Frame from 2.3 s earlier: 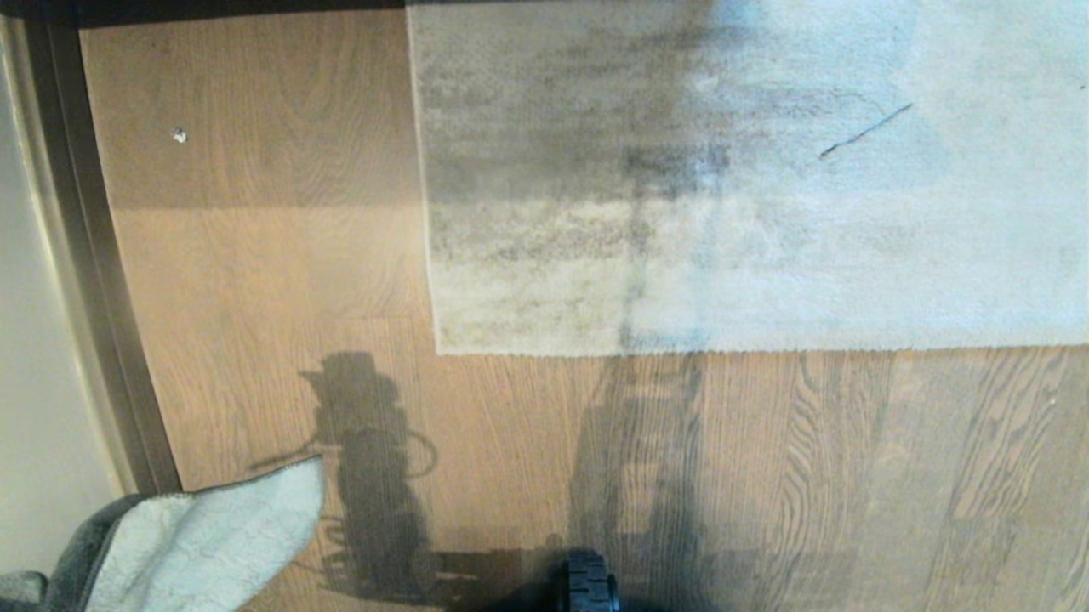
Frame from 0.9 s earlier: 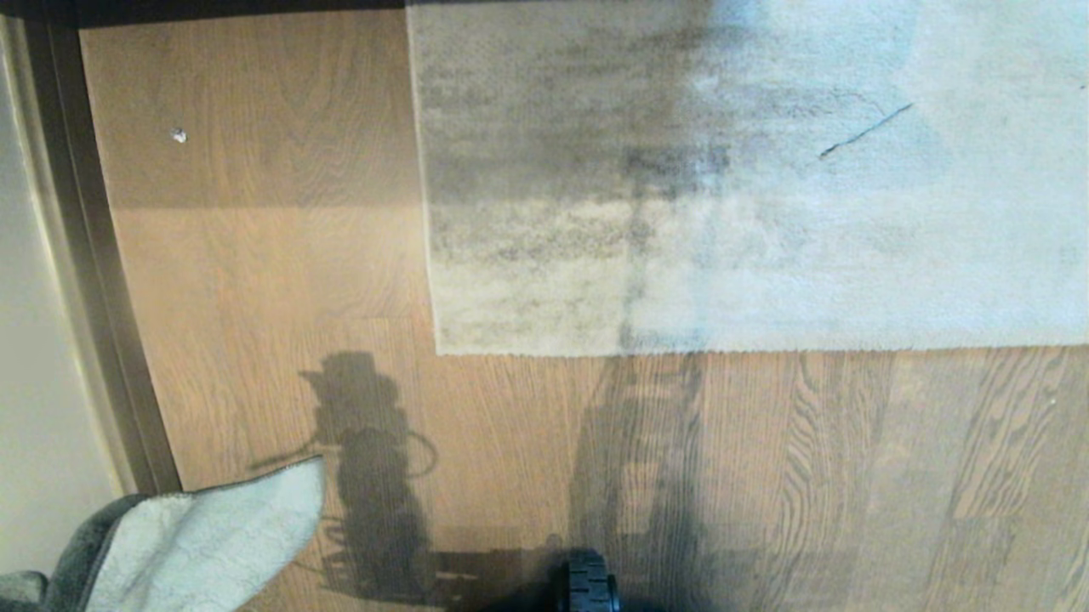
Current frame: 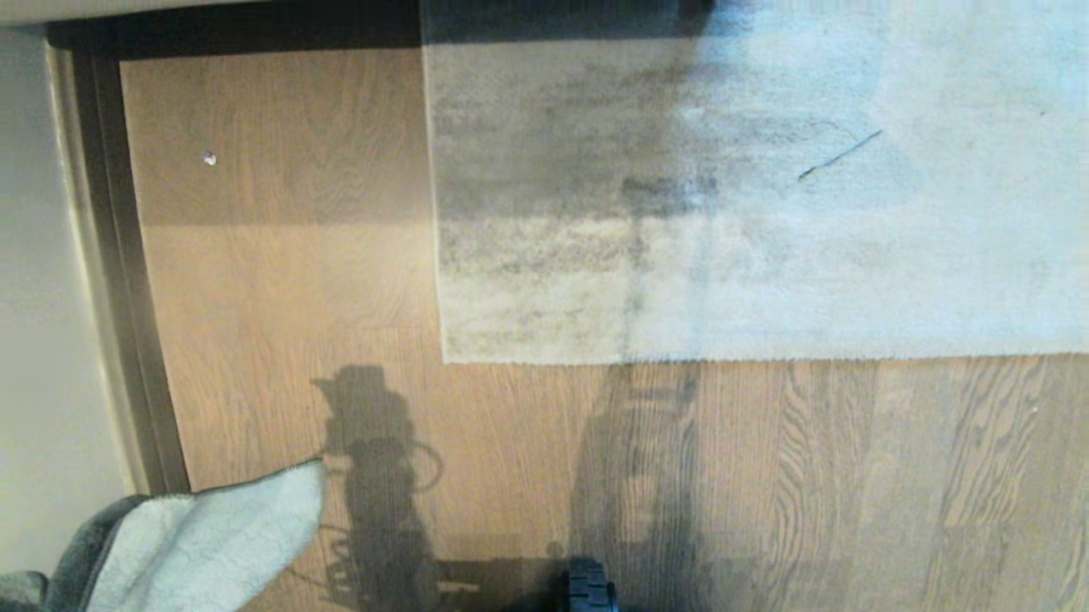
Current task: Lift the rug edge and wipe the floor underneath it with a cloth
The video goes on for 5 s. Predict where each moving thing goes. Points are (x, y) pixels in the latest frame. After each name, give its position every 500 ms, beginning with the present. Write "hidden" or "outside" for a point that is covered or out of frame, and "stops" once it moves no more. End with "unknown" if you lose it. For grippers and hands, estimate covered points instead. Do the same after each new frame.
grey cloth: (170, 556) (172, 557) (176, 562) (179, 565) (180, 570) (179, 574) (176, 577) (173, 580) (170, 583) stops

